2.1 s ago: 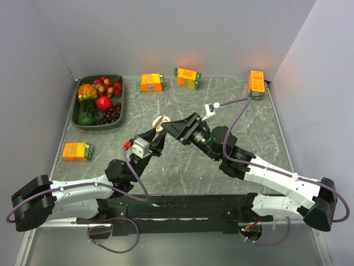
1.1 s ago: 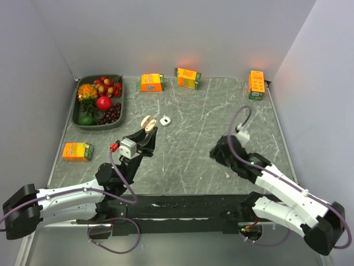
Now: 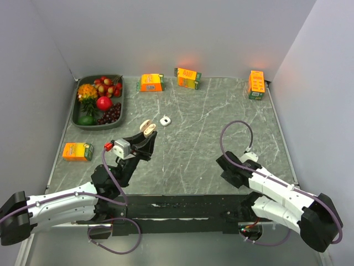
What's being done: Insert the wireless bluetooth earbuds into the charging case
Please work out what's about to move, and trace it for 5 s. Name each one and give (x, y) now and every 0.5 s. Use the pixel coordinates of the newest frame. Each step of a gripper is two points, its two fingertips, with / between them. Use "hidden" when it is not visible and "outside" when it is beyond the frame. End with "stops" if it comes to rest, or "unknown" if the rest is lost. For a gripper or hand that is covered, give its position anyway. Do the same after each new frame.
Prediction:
robot's right gripper: (227, 176)/(234, 181) (226, 173)/(232, 178) (226, 175)/(229, 177) (227, 176)/(227, 176) (220, 162)/(227, 165) (224, 174)/(232, 180) (225, 175)/(231, 179) (226, 175)/(230, 177) (226, 170)/(228, 171) (201, 136)/(203, 136) (186, 131)/(186, 131)

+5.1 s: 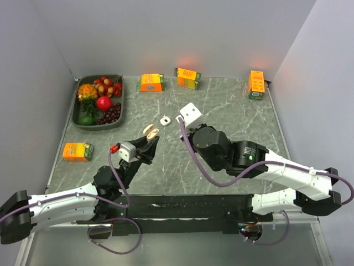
beige charging case: (151, 132) (147, 132) (144, 132) (143, 132) (143, 132) (143, 132) (143, 133) (144, 133) (144, 133) (145, 134) (149, 130)
robot's left gripper: (153, 133)/(158, 136) (149, 133)/(154, 136) (146, 134)/(151, 136) (145, 134)/(150, 136) (145, 134)/(151, 136) (146, 134)/(151, 136) stops
robot's right gripper: (188, 128)/(188, 128) (196, 131)/(206, 129) (190, 136)/(199, 138) (188, 136)/(196, 138) (190, 137)/(197, 139) (191, 138)/(196, 139) (190, 137)/(197, 139) (192, 139)/(198, 140) (194, 140)/(198, 141) (196, 141)/(199, 142) (191, 121)/(194, 121)

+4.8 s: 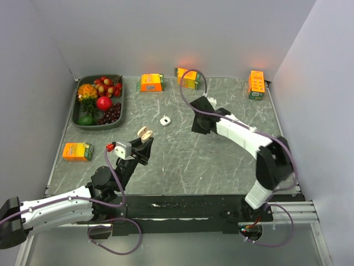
beige charging case: (145, 134) (152, 127) (159, 120) (165, 116) (168, 117) (168, 118) (168, 118) (168, 118) (168, 117) (169, 124) (170, 132)
beige earbud: hidden hidden (187, 107) (181, 109) (173, 114) (170, 116) (170, 117) hidden hidden hidden hidden
robot's left gripper: (147, 135)/(152, 137) (152, 133)/(157, 135) (160, 121)/(165, 124) (169, 116)/(174, 119) (172, 119)/(177, 122) (172, 119)/(177, 122) (172, 119)/(177, 122) (171, 118)/(177, 122) (171, 118)/(176, 121) (169, 125)/(173, 129) (172, 132)/(176, 137)
robot's right gripper: (195, 131)/(198, 131) (188, 112)/(191, 111) (185, 107)/(188, 105) (178, 109)/(180, 107) (170, 115)/(172, 113) (168, 117)/(170, 115) (168, 118)/(170, 116) (168, 120)/(171, 117) (167, 121)/(175, 115) (180, 92)/(185, 89) (159, 114)/(159, 114)

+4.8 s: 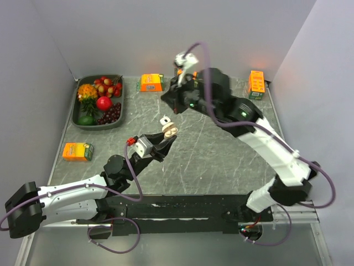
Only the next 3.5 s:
beige charging case: (170, 130) (170, 134) (169, 133) (161, 123) (157, 122) (158, 130) stops
robot's left gripper: (172, 131)/(176, 135) (172, 132)/(176, 137) (171, 133)/(176, 137) (166, 128)/(170, 131) (156, 131)/(159, 130) (159, 134)/(162, 132) (155, 136)/(164, 132) (141, 141)/(156, 136)
robot's right gripper: (161, 97)/(161, 97) (160, 124)/(160, 124) (165, 129)/(165, 129) (179, 125)/(184, 122) (191, 134)/(196, 133) stops

